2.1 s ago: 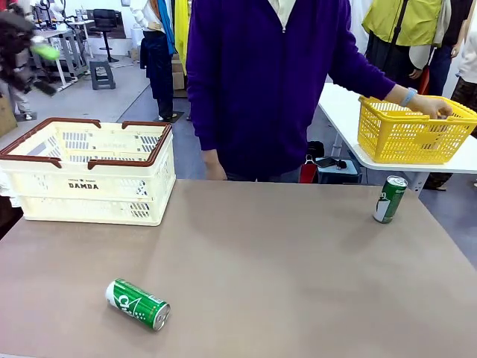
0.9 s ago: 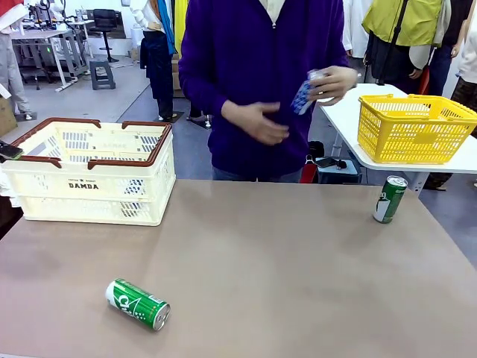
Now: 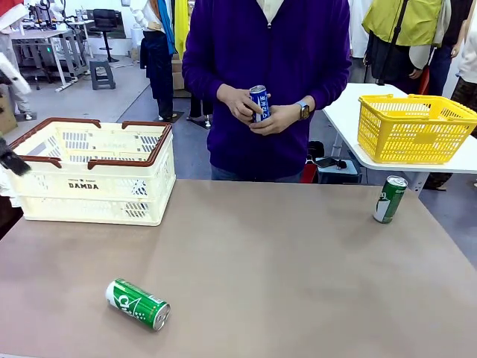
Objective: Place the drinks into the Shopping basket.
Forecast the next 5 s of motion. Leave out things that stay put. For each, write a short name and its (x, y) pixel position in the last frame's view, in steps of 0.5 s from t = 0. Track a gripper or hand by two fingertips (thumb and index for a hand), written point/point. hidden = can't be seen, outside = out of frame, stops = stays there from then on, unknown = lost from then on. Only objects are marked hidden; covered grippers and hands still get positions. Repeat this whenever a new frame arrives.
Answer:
blue drink can: (260, 104) (258, 124) (195, 160) (118, 200) (55, 232) stops
hand on the left: (257, 98)/(262, 113) (258, 105)/(258, 118) (199, 142)/(189, 151) (126, 187)/(103, 191) (81, 218)/(52, 219) (154, 196)/(138, 202) (210, 178)/(205, 188) (202, 180)/(196, 190) (195, 181)/(189, 191) (194, 181)/(188, 191) (215, 181)/(210, 191)
hand on the right: (268, 107)/(250, 125) (267, 150)/(265, 163) (273, 166)/(276, 176) (282, 175)/(286, 183) (287, 183)/(292, 189) (280, 182)/(286, 190) (275, 182)/(281, 190) (274, 182)/(280, 190) (274, 182)/(280, 190) (279, 182)/(285, 191) (297, 184)/(303, 193)
robot's left gripper: outside/(23, 168) (101, 227)/(80, 225) (143, 246)/(104, 240) (108, 232)/(81, 223) outside outside outside (82, 209)/(28, 211) (143, 253)/(98, 247) (146, 259)/(103, 252) (141, 277)/(125, 247)

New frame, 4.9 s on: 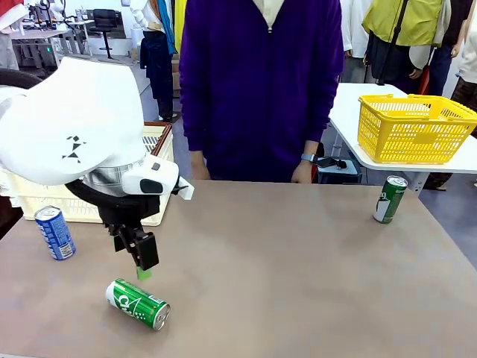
green and white soda can: (138, 304) (138, 304) (138, 304) (138, 304) (138, 304) (138, 304) (138, 303) (140, 297) (128, 281) (60, 225) (51, 213)
hand on the left: (210, 181)/(205, 191) (236, 182)/(230, 192) (233, 181)/(227, 192) (225, 181)/(219, 192) (221, 181)/(215, 192) stops
hand on the right: (291, 183)/(297, 192) (319, 187)/(326, 196) (317, 187)/(322, 197) (306, 186)/(312, 195) (302, 186)/(308, 195) stops
robot's left gripper: (146, 277)/(123, 251) (127, 261)/(142, 225) (133, 249)/(160, 217) (134, 265)/(162, 234) (134, 292)/(164, 264) (131, 318)/(161, 292) (133, 321)/(160, 297) (139, 318)/(155, 304) (141, 306)/(156, 292) (65, 255)/(85, 238) (46, 240)/(66, 223)

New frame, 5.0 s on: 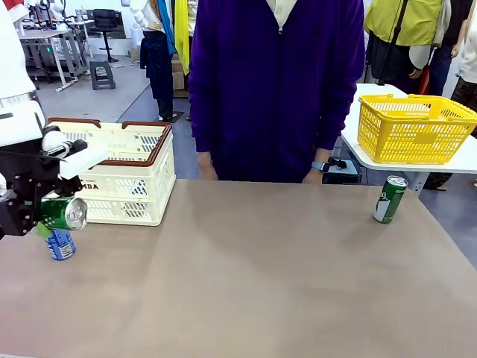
green and white soda can: (51, 213) (47, 175) (75, 102) (95, 82) (98, 91) (101, 134) (104, 156) (110, 175) (118, 189) stops
robot's left gripper: (46, 240)/(66, 223) (44, 202)/(57, 188) (96, 114)/(90, 114) (119, 87)/(105, 91) (121, 96)/(107, 100) (116, 139)/(102, 142) (119, 166)/(105, 168) (123, 166)/(108, 167) (127, 158)/(101, 159) (94, 115)/(68, 119) outside

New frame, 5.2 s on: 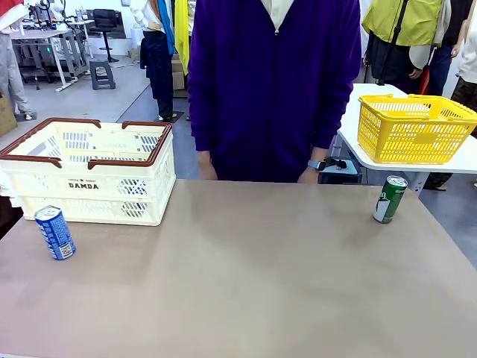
hand on the left: (218, 181)/(212, 191) (217, 181)/(212, 192) (218, 182)/(213, 193) (222, 183)/(217, 193) (229, 183)/(223, 194) (235, 184)/(229, 194) (238, 185)/(233, 195) (235, 185)/(229, 195) (229, 185)/(224, 195) (220, 184)/(215, 194) (210, 183)/(205, 193)
hand on the right: (297, 184)/(303, 193) (298, 186)/(304, 195) (302, 187)/(308, 196) (308, 188)/(313, 197) (314, 188)/(320, 197) (320, 188)/(326, 196) (323, 186)/(329, 195) (320, 186)/(326, 195) (315, 186)/(321, 195) (306, 186)/(312, 195) (296, 186)/(302, 195)
robot's right gripper: outside outside outside outside (449, 180)/(425, 155) (438, 181)/(407, 169) (427, 167)/(394, 164) (419, 170)/(387, 169) (411, 187)/(379, 184) (407, 195)/(376, 191) (400, 196)/(379, 194)

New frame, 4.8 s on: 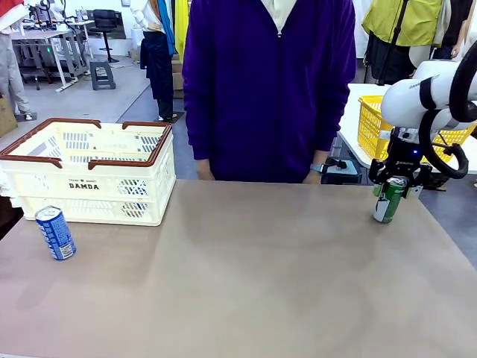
green and white soda can: (390, 200) (388, 199) (375, 194) (343, 184) (253, 232) (222, 256) (215, 264) stops
hand on the left: (215, 183)/(209, 194) (204, 182)/(199, 193) (197, 182)/(192, 192) (196, 182)/(191, 192) (200, 182)/(195, 192) (208, 181)/(203, 192) outside outside (211, 181)/(206, 191) stops
hand on the right: (301, 186)/(307, 195) (288, 186)/(294, 195) (280, 185)/(286, 194) (280, 184)/(286, 193) (285, 184)/(291, 193) outside outside (291, 184)/(297, 193) (291, 184)/(297, 193) (294, 184)/(300, 193) (304, 183)/(310, 192)
robot's right gripper: (403, 196)/(377, 193) (399, 196)/(380, 194) (402, 182)/(383, 180) (371, 156)/(354, 160) (257, 221)/(247, 238) (224, 248)/(216, 268) (222, 248)/(213, 268) (223, 230)/(208, 257) (291, 162)/(269, 170) (438, 147)/(433, 125) outside

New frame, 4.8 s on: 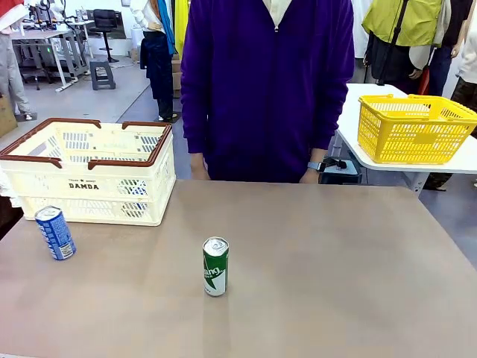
hand on the right: (299, 184)/(305, 193) (312, 182)/(317, 190) (310, 184)/(315, 192) (308, 184)/(314, 192) (308, 184)/(314, 193) (313, 185)/(319, 194) (318, 185)/(324, 194) (319, 185)/(325, 194) (309, 185)/(315, 194) (294, 184)/(300, 193) (287, 185)/(293, 194)
robot's left gripper: outside outside outside (9, 142)/(3, 158) (237, 206)/(191, 205) (255, 198)/(211, 200) (252, 220)/(208, 220) (239, 245)/(197, 244) (239, 262)/(198, 260) (236, 264)/(203, 261) (231, 262)/(206, 260)

